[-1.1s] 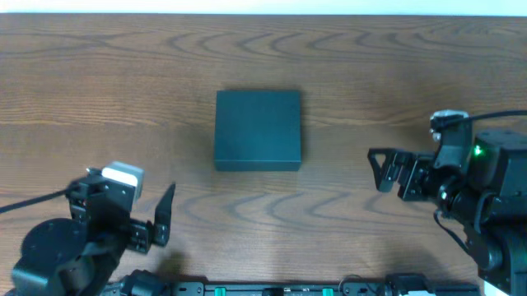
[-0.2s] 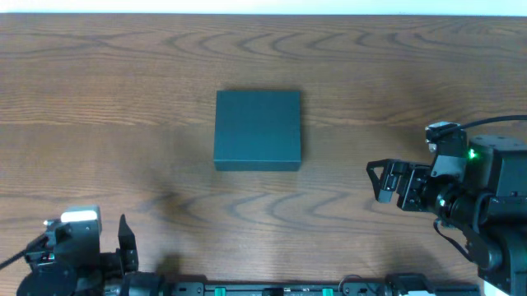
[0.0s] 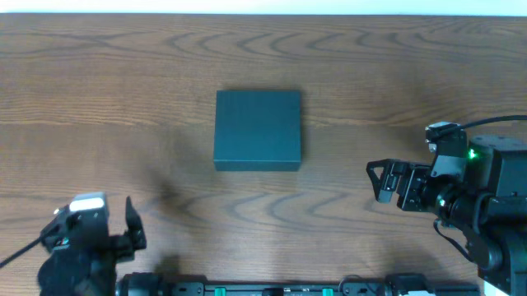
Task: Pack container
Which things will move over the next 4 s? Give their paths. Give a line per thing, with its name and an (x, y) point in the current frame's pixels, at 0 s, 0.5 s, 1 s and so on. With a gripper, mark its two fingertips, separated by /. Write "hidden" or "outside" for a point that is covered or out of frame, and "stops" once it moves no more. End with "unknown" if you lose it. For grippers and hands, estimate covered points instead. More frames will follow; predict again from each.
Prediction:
robot's left gripper: (72, 204)/(129, 197) (108, 183)/(155, 179) (117, 188)/(160, 183) stops
robot's right gripper: (369, 165)/(414, 171) (369, 165)/(414, 171) (369, 165)/(414, 171) (369, 165)/(414, 171) (369, 165)/(414, 171) (376, 194)/(426, 180) (356, 217)/(399, 201) (345, 222)/(383, 205) (345, 222)/(382, 205)

